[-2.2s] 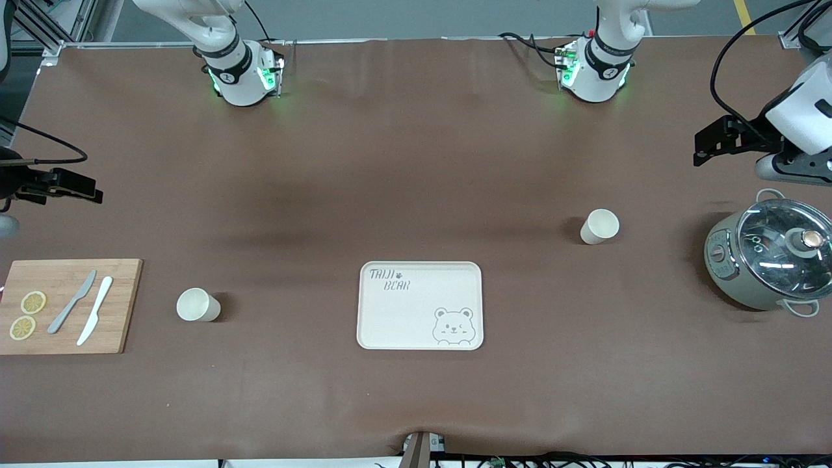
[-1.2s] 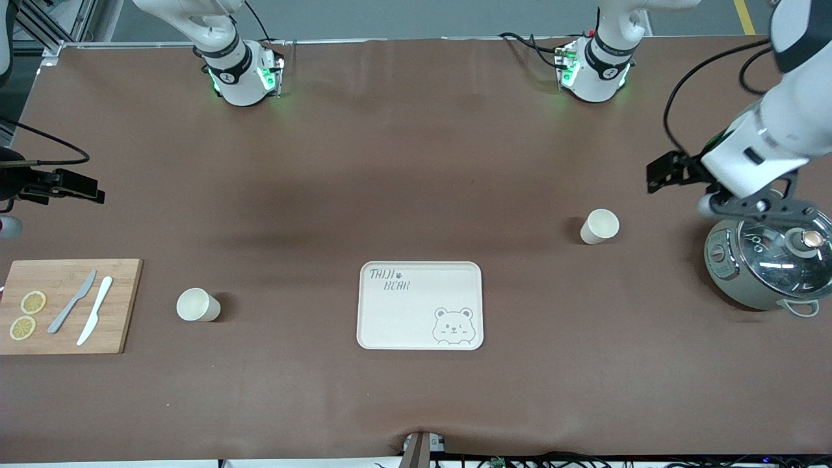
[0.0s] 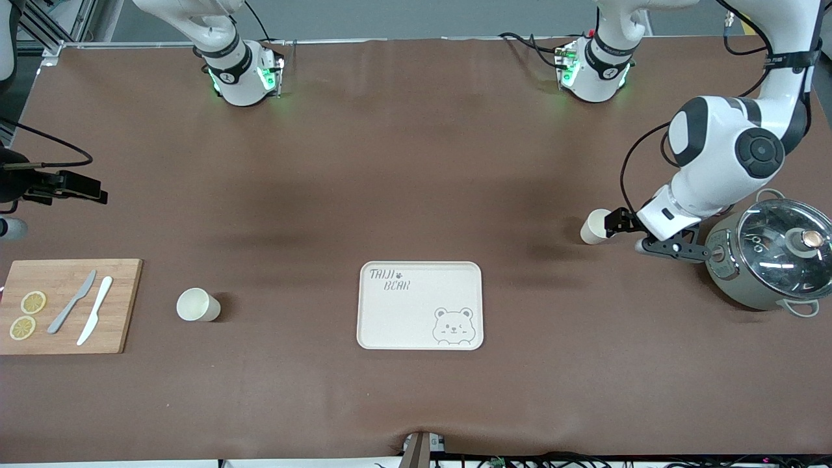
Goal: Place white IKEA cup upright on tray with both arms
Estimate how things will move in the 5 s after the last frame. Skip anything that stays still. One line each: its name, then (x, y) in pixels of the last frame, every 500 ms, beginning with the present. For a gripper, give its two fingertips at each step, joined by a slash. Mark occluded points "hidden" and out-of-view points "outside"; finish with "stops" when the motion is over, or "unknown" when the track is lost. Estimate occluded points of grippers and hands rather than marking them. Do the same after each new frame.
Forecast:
white cup: (599, 226) (599, 226) (599, 226) (599, 226) (599, 226) (600, 227) (594, 233) (558, 250) (498, 269) (478, 275) (464, 279)
robot's left gripper: (609, 234)/(648, 241) (603, 229)/(639, 235) (604, 231)/(639, 236) (602, 229)/(636, 235) (597, 229)/(631, 234) (603, 231)/(617, 233) (609, 240)/(610, 240) (565, 256)/(567, 256) (508, 272)/(509, 272) (482, 278)/(484, 277) (471, 282)/(473, 282)
robot's right gripper: (55, 200)/(105, 199) (56, 200)/(106, 199) (57, 200)/(107, 199) (57, 200)/(107, 199) (56, 201)/(106, 200) (62, 221)/(112, 219) (88, 254)/(134, 253) (113, 277)/(156, 276) (130, 287)/(169, 284) (140, 295)/(177, 291) (150, 299)/(185, 296)

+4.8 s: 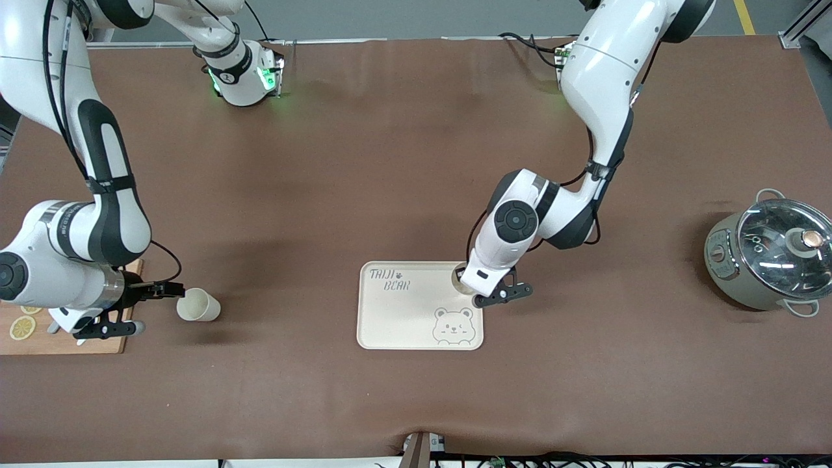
white cup: (198, 306) (198, 306) (198, 306) (198, 306) (198, 306) (198, 305) (199, 303) (196, 298) (197, 298) (201, 297) (238, 294)
robot's left gripper: (475, 279)/(477, 279) (467, 286)/(468, 285) (462, 289)/(472, 287) (456, 285)/(489, 277) (465, 275)/(500, 266) (481, 259)/(520, 252) (570, 256)/(616, 253) (641, 250)/(690, 248) (677, 207)/(729, 209) (693, 179)/(747, 182) (698, 165)/(756, 174)
robot's right gripper: (147, 297)/(183, 294) (152, 300)/(187, 297) (158, 302)/(193, 299) (163, 301)/(197, 298) (167, 302)/(201, 299) (171, 302)/(204, 299) (180, 302)/(200, 300) (189, 302)/(192, 301) (191, 302)/(192, 302) (198, 299)/(199, 299) (220, 295)/(221, 295)

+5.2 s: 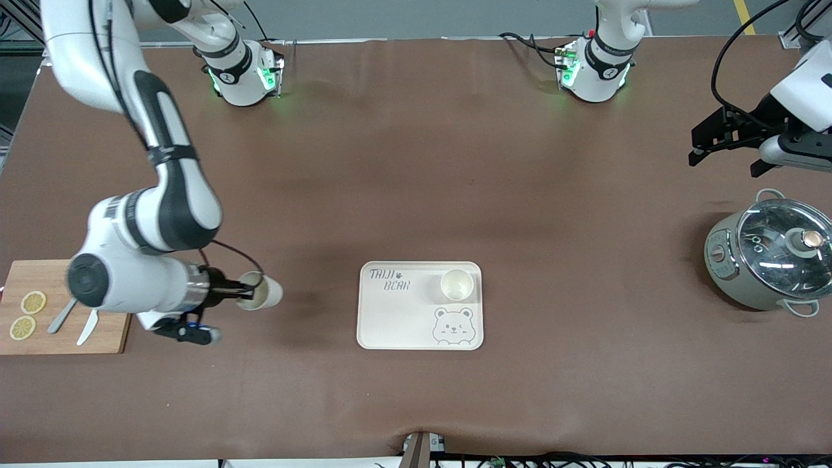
white cup: (260, 292) (333, 285) (359, 293) (372, 298) (385, 298) (388, 300) stops
robot's right gripper: (251, 290)/(253, 290) (330, 280)/(332, 280) (357, 286)/(358, 287) (369, 296)/(370, 297) (378, 297)/(379, 297) (383, 297)/(385, 298) (384, 298)/(385, 299) (384, 299)/(385, 300) (377, 295)/(391, 303) (368, 291)/(397, 306) (364, 288)/(394, 303)

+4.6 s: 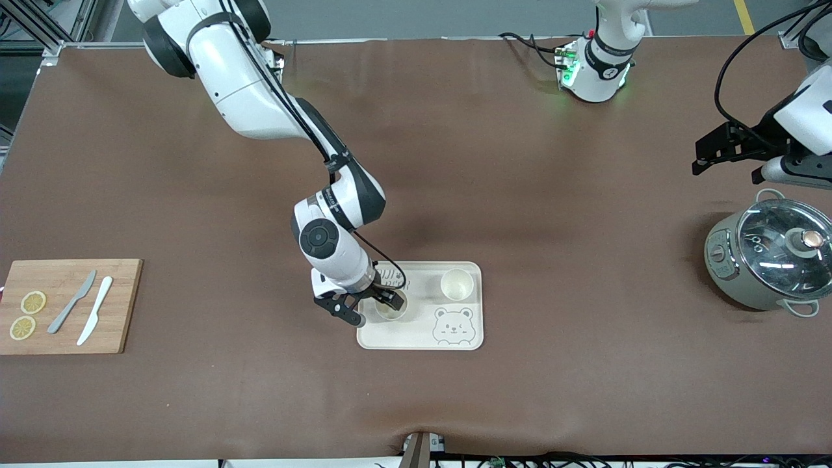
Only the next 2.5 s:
robot's right gripper: (368, 291)/(397, 306) (361, 285)/(392, 300) (331, 238)/(370, 254) (225, 175)/(271, 189) (108, 163)/(156, 171) (45, 186)/(97, 191)

